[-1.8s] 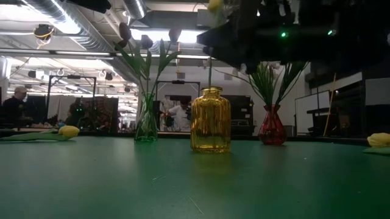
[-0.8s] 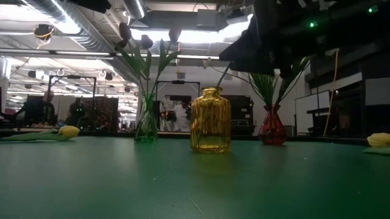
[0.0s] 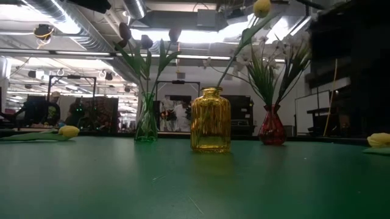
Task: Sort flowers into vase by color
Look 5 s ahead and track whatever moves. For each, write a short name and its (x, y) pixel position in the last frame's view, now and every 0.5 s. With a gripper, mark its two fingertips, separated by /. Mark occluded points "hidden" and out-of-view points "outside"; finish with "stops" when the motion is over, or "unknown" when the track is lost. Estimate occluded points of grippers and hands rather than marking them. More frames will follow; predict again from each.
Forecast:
yellow tulip: (379, 144) (379, 144) (379, 144) (379, 144) (379, 144) (372, 144) (360, 136) (344, 109) hidden (291, 19) (258, 21)
robot's right gripper: (358, 66)/(362, 107) outside outside outside outside outside outside outside outside outside outside

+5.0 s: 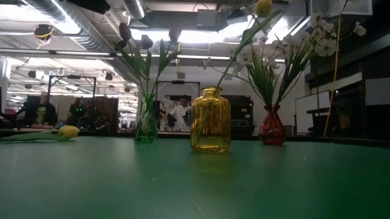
yellow tulip: (235, 61) (235, 61) (233, 62) (232, 62) (230, 64) (229, 66) (228, 67) (218, 67) (222, 67) stops
yellow tulip: (258, 21) (229, 15) (223, 22) (217, 28) (214, 37) (213, 48) (213, 54) (210, 56) (207, 56) (200, 58) (194, 60)
robot's left gripper: (105, 12)/(109, 9) (105, 12)/(109, 9) (105, 12)/(109, 10) (105, 12)/(109, 9) (105, 13)/(109, 9) (105, 13)/(109, 9) (105, 13)/(109, 9) (105, 13)/(109, 10) (105, 13)/(109, 9) (104, 15)/(107, 11) (88, 41)/(93, 38)
robot's right gripper: outside outside outside outside outside (208, 8)/(208, 9) (205, 21)/(206, 23) (202, 32)/(203, 34) (201, 28)/(204, 36) (201, 22)/(206, 35) (210, 0)/(214, 16)

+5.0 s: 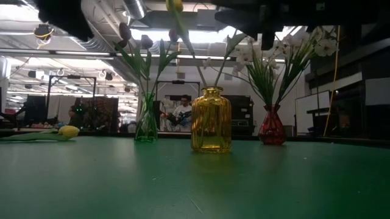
yellow tulip: (41, 135) (41, 135) (41, 135) (41, 135) (41, 135) (42, 135) (42, 135) (55, 133) (109, 94) hidden hidden
robot's left gripper: (88, 41)/(93, 38) (55, 95)/(60, 96) (43, 114)/(48, 115) (42, 116)/(48, 117) (30, 128)/(33, 134) (22, 141)/(27, 146) (28, 141)/(29, 141) (51, 137)/(51, 137) (107, 93)/(107, 93) (134, 1)/(134, 1) outside
robot's right gripper: (210, 0)/(214, 16) outside/(215, 15) (211, 1)/(214, 17) outside/(213, 16) (210, 2)/(213, 18) (210, 3)/(213, 19) (210, 2)/(213, 19) outside/(217, 3) outside outside outside

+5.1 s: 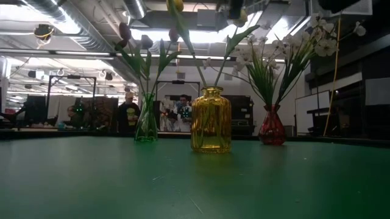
yellow tulip: hidden hidden hidden (158, 15) (158, 16) (160, 18) (162, 19) (178, 10) (208, 13) (217, 36) (214, 46)
robot's right gripper: outside outside outside outside outside outside outside outside outside outside (213, 8)/(213, 8)

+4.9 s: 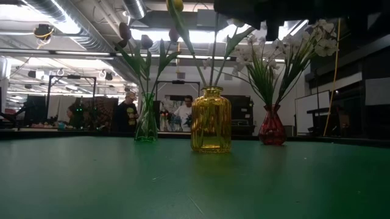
yellow tulip: (214, 46) (212, 48) (210, 51) (205, 52) (199, 52) stops
robot's right gripper: (214, 7)/(214, 7) (212, 23)/(212, 23) (206, 42)/(206, 42) (204, 40)/(208, 46) (203, 28)/(208, 37) outside outside outside outside outside outside

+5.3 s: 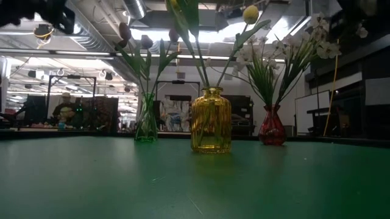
robot's left gripper: outside (87, 24)/(67, 8) (92, 34)/(74, 20) (96, 35)/(81, 24) (97, 46)/(83, 37) stops
robot's right gripper: outside outside/(331, 9) (342, 21)/(326, 32) (325, 53)/(315, 60) (354, 35)/(335, 43) (355, 49)/(336, 56) stops

